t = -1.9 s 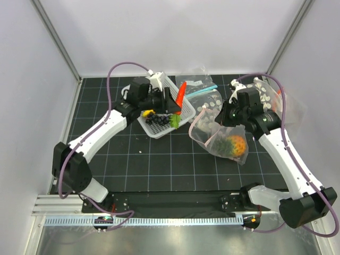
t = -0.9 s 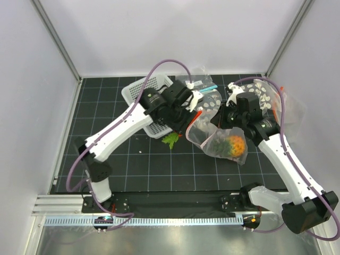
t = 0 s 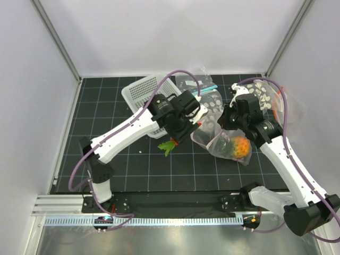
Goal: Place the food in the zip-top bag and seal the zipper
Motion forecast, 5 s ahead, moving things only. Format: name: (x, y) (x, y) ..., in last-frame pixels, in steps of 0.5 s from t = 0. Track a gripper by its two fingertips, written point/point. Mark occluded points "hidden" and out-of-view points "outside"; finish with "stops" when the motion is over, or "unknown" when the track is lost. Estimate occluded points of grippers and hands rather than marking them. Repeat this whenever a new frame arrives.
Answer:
orange toy carrot with green leaves: (180, 137) (194, 134) (206, 138) (206, 138) (206, 139) (206, 139) (206, 139) (205, 138) (204, 137) (203, 136) (200, 133)
yellow toy banana: hidden (154, 107) (154, 107) (154, 107) (154, 107) (154, 107) (154, 108) (156, 98) (170, 95) (191, 101) (206, 108)
orange toy pineapple: (236, 147) (236, 147) (233, 146) (233, 146) (233, 146) (233, 146) (233, 146) (233, 146) (232, 146) (229, 145) (223, 145)
clear zip-top bag with pink zipper: (222, 138) (222, 140) (219, 139) (219, 138) (219, 138) (219, 138) (219, 138) (218, 137) (217, 137) (215, 136) (212, 136)
robot's left gripper: (176, 136)/(182, 142) (189, 131)/(195, 138) (190, 125)/(203, 139) (160, 107)/(178, 111) (150, 103)/(167, 106) (151, 98)/(163, 100) (157, 105)/(163, 106) (156, 80)/(162, 81) (170, 90)/(174, 89) (191, 97)/(196, 98) (207, 105)/(212, 106)
robot's right gripper: (219, 121)/(220, 121) (214, 122)/(214, 122) (215, 121)/(216, 121) (216, 121)/(216, 121) (215, 121)/(215, 121) (215, 120)/(215, 120) (215, 120)/(215, 120) (215, 119)/(215, 119) (213, 119)/(213, 119) (213, 118)/(213, 118) (215, 115)/(215, 115)

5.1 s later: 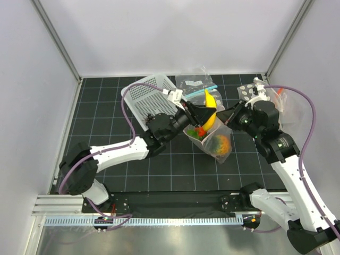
orange toy carrot with green leaves: (199, 132) (213, 120) (213, 122) (214, 122) hidden hidden hidden (211, 127) (212, 128) (214, 132) (215, 134)
yellow toy banana: (210, 110) (217, 136) (213, 135) (212, 134) (214, 137) (214, 137) (214, 138) (214, 136) (216, 136) (220, 137) (225, 136)
orange toy pineapple: (220, 145) (225, 138) (223, 144) (223, 142) (223, 142) (224, 143) (224, 143) (224, 144) (224, 144) (228, 145) (229, 147)
clear zip-top bag with pink zipper: (211, 135) (219, 126) (218, 130) (218, 128) (218, 128) (218, 129) (218, 130) (216, 130) (216, 131) (218, 132) (218, 134)
robot's left gripper: (210, 106)/(215, 108) (215, 114)/(230, 123) (199, 108)/(218, 117) (201, 114)/(214, 122) (214, 128)/(222, 134) (218, 128)/(223, 132) (222, 132)/(222, 132) (220, 128)/(220, 128) (222, 123)/(222, 123) (225, 123)/(225, 123) (213, 121)/(224, 125)
robot's right gripper: (218, 114)/(218, 114) (225, 109)/(225, 109) (228, 111)/(228, 111) (229, 112)/(229, 112) stops

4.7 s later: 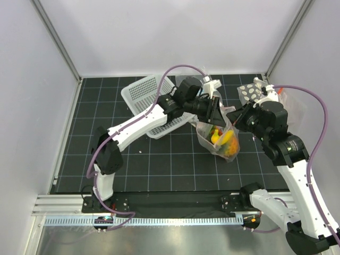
yellow toy banana: (222, 137) (228, 134) (229, 135) (231, 136) (231, 136) (231, 136) (231, 136) (231, 136) (230, 137) (228, 141) (233, 141)
bunch of dark toy grapes: hidden (158, 120) (158, 120) (158, 120) (158, 120) (157, 120) (161, 111) (176, 105) (200, 110) (215, 123) (218, 137)
robot's left gripper: (222, 124)/(226, 125) (199, 109)/(214, 118) (161, 102)/(180, 106) (156, 107)/(172, 115) (157, 113)/(171, 121) (156, 120)/(165, 125) (161, 112)/(163, 113) (171, 99)/(174, 100) (194, 102)/(197, 104) (217, 119)/(219, 120) (216, 130)/(229, 139)

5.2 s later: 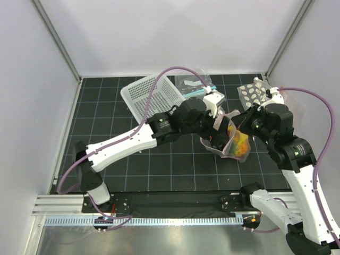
orange toy carrot with green leaves: hidden (221, 138) (210, 135) (199, 132) (192, 129) (192, 129) (191, 129) (189, 130) (193, 130) (196, 135) (200, 140)
yellow toy banana: (237, 138) (238, 139) (223, 139) (207, 139) (198, 139) (197, 139) (197, 139) (199, 138) (199, 139) (198, 145) (198, 151)
bunch of dark toy grapes: (218, 142) (218, 141) (207, 140) (195, 138) (186, 137) (185, 137) (185, 136) (184, 135) (186, 138) (188, 142) (189, 147)
orange toy pineapple: (239, 148) (237, 151) (218, 148) (198, 144) (184, 141) (183, 141) (183, 141) (184, 140) (184, 142) (183, 148) (181, 153)
clear zip-top bag with pink zipper: (226, 137) (225, 139) (211, 137) (198, 135) (190, 132) (189, 131) (189, 130) (190, 129) (190, 130) (190, 135) (190, 140)
robot's left gripper: (212, 126)/(229, 138) (194, 123)/(212, 134) (204, 131)/(204, 131) (202, 112)/(202, 112) (192, 113)/(192, 113) (192, 113)/(192, 113) (191, 112)/(193, 113) (185, 117)/(196, 129) (188, 123)/(199, 140) (192, 129)/(192, 129) (188, 131)/(188, 131)
robot's right gripper: (233, 118)/(233, 118) (232, 119)/(232, 119) (229, 120)/(229, 120) (203, 125)/(203, 125) (198, 118)/(203, 119) (200, 122)/(208, 123) (201, 128)/(201, 128) (199, 122)/(199, 122) (197, 118)/(197, 118) (198, 114)/(203, 116) (223, 112)/(232, 113)

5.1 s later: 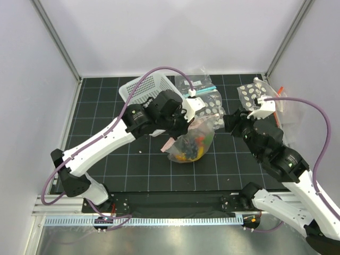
orange toy carrot with green leaves: (200, 141) (200, 148) (196, 153) (192, 154) (192, 149) (192, 147) (191, 144) (191, 141) (190, 139) (192, 145) (195, 152)
yellow toy banana: (198, 152) (195, 159) (191, 162) (188, 161) (187, 158) (186, 157) (186, 154) (186, 153) (186, 151) (187, 155) (187, 160)
bunch of dark toy grapes: (190, 147) (184, 150) (179, 151) (177, 149) (176, 147) (175, 146) (175, 145) (175, 145) (176, 145) (177, 149) (178, 153)
orange toy pineapple: (181, 154) (179, 152) (181, 153) (181, 151) (182, 149) (179, 148) (174, 147) (173, 147) (171, 147) (174, 148) (178, 150)
clear zip-top bag with pink zipper: (190, 141) (185, 146) (181, 147) (180, 147) (178, 143) (177, 143) (177, 141) (176, 140) (176, 139) (178, 143) (180, 147)
robot's left gripper: (187, 132)/(187, 132) (176, 136)/(177, 136) (170, 135)/(170, 135) (169, 133)/(169, 133) (168, 131)/(168, 131) (168, 131)/(168, 131) (167, 131)/(168, 132) (167, 132)/(167, 133) (167, 132)/(167, 132) (168, 129)/(169, 130) (169, 127)/(171, 132)
robot's right gripper: (224, 115)/(234, 116) (211, 131)/(223, 127) (198, 139)/(204, 132) (197, 141)/(203, 134) (194, 147)/(201, 138) (196, 138)/(201, 132) (194, 134)/(197, 130) (194, 130)/(199, 125) (195, 123)/(195, 123) (200, 118)/(200, 118) (202, 129)/(209, 122)

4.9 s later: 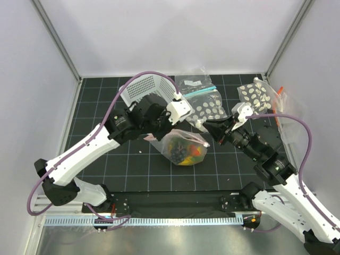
orange toy carrot with green leaves: (195, 151) (194, 154) (194, 153) (194, 152) (197, 153) (198, 154) (198, 154) (198, 154) (204, 158) (214, 153) (216, 151)
yellow toy banana: (188, 160) (186, 161) (186, 161) (187, 160) (191, 161) (192, 162) (192, 162) (192, 162) (201, 166) (211, 162) (210, 161)
bunch of dark toy grapes: (178, 152) (177, 154) (177, 153) (177, 152) (180, 152) (181, 153) (181, 154) (182, 154) (188, 155) (198, 150) (199, 149)
orange toy pineapple: (178, 150) (180, 152) (180, 152) (180, 152) (183, 152) (185, 153) (185, 154) (185, 154) (195, 156) (203, 152) (197, 153)
clear zip-top bag with pink zipper: (181, 147) (180, 148) (178, 147) (178, 146) (181, 148) (182, 150) (182, 150) (183, 150) (193, 153) (204, 147) (203, 144)
robot's left gripper: (168, 127)/(170, 131) (173, 133)/(173, 133) (171, 129)/(171, 130) (171, 129)/(171, 129) (177, 124)/(182, 135) (192, 129)/(194, 142) (201, 133)/(201, 140) (206, 138)/(206, 139) (204, 137)/(204, 139) (184, 128)/(185, 130) (168, 129)/(169, 130)
robot's right gripper: (203, 123)/(206, 120) (203, 134)/(213, 124) (196, 149)/(205, 135) (195, 143)/(196, 142) (196, 139)/(196, 139) (197, 141)/(197, 141) (197, 141)/(197, 141) (198, 141)/(198, 141) (204, 139)/(204, 139) (219, 132)/(219, 132) (228, 128)/(228, 128)

